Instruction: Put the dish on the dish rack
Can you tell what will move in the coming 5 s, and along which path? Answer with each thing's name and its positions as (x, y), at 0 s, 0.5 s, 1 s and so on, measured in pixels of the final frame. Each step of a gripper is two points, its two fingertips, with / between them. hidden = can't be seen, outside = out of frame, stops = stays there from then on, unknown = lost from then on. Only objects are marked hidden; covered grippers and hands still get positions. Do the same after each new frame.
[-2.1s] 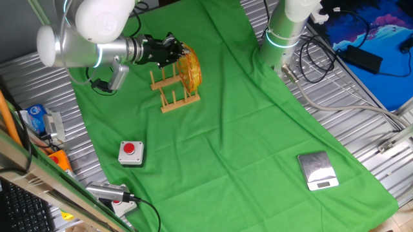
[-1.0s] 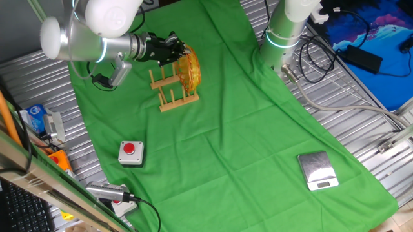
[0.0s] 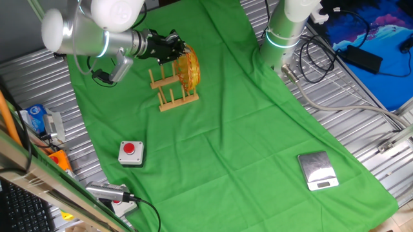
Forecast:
gripper: (188, 51)/(187, 52) (188, 50)/(187, 51) (188, 51)/(187, 51) (188, 50)/(187, 51) (189, 49)/(186, 53) (191, 46)/(184, 54) (190, 46)/(186, 51) (193, 42)/(183, 50) (195, 43)/(180, 50) (195, 45)/(179, 50) (196, 46)/(176, 52)

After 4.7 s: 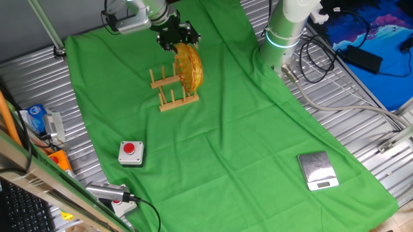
orange woven dish: (189, 68) (189, 68) (189, 68) (189, 68) (188, 69) (184, 71) (181, 73) (180, 76) (179, 79) (179, 82) (179, 83)
gripper: (195, 47)/(178, 51) (196, 46)/(175, 52) (196, 46)/(175, 53) (195, 49)/(174, 56) (190, 51)/(170, 58) (187, 53)/(171, 58) (188, 52)/(169, 58) (187, 52)/(171, 56) (182, 53)/(174, 56) (175, 54)/(170, 56) (175, 53)/(170, 54)

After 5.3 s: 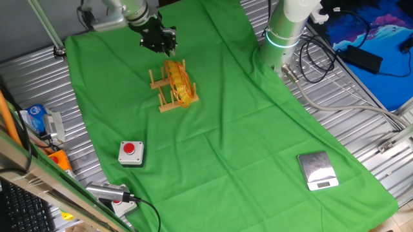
gripper: (174, 53)/(169, 54) (171, 53)/(171, 53) (166, 52)/(166, 52) (158, 50)/(158, 50) (152, 48)/(152, 48) (153, 47)/(153, 47) (153, 47)/(153, 47) (150, 47)/(150, 47) (133, 48)/(133, 48) (132, 51)/(132, 51) (132, 51)/(132, 51)

